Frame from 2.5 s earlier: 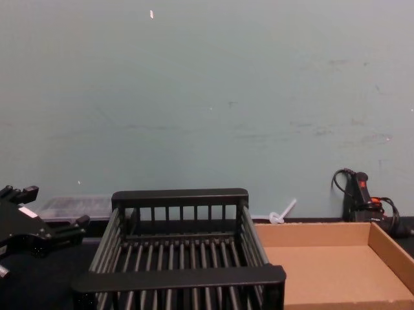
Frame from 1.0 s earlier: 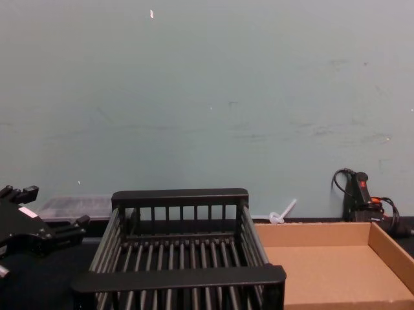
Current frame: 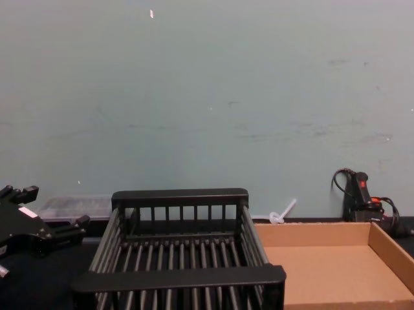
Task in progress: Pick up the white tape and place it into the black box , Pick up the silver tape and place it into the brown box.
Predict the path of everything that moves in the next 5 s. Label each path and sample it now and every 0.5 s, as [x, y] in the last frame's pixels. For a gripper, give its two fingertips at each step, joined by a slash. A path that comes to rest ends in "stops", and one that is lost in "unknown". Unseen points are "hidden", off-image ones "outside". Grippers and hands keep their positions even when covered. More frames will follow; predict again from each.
white tape roll: hidden hidden hidden hidden [380, 265] [349, 249] [297, 222] [254, 216] [221, 213] [219, 238] [218, 263]
right gripper: outside outside outside outside [392, 247]/[399, 240] [361, 231]/[368, 225] [309, 205]/[316, 198] [267, 198]/[274, 192] [234, 195]/[241, 189] [228, 199]/[247, 186] [223, 203]/[253, 183]

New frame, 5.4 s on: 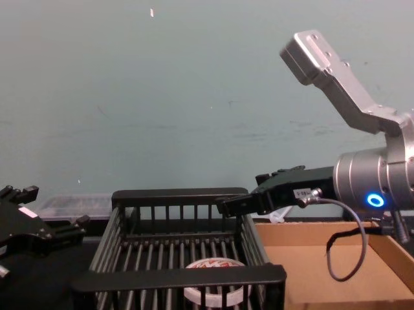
right gripper: [218, 206]/[257, 181] [233, 208]/[274, 182] [277, 228]/[314, 199] [318, 286]/[349, 243] outside outside outside outside outside outside outside

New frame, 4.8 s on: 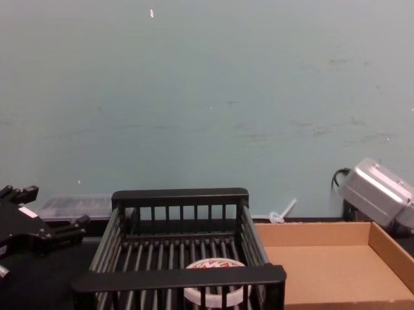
silver tape roll: hidden hidden hidden hidden [341, 266] [345, 267] [345, 284] [345, 291] stops
right gripper: outside outside outside [327, 297]/[337, 294] [340, 250]/[350, 243] [345, 250]/[355, 242] [343, 251]/[357, 242] [336, 254]/[362, 239] [330, 258]/[367, 236] [342, 247]/[383, 220] [365, 228]/[409, 194]

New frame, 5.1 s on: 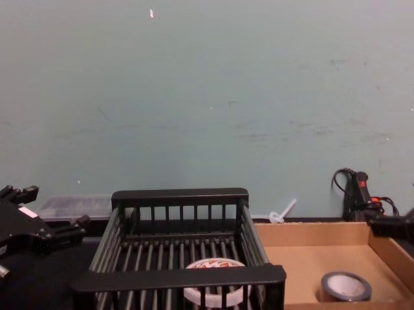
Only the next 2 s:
right gripper: [370, 225]/[413, 189] [378, 249]/[413, 216] [380, 243]/[413, 211] stops

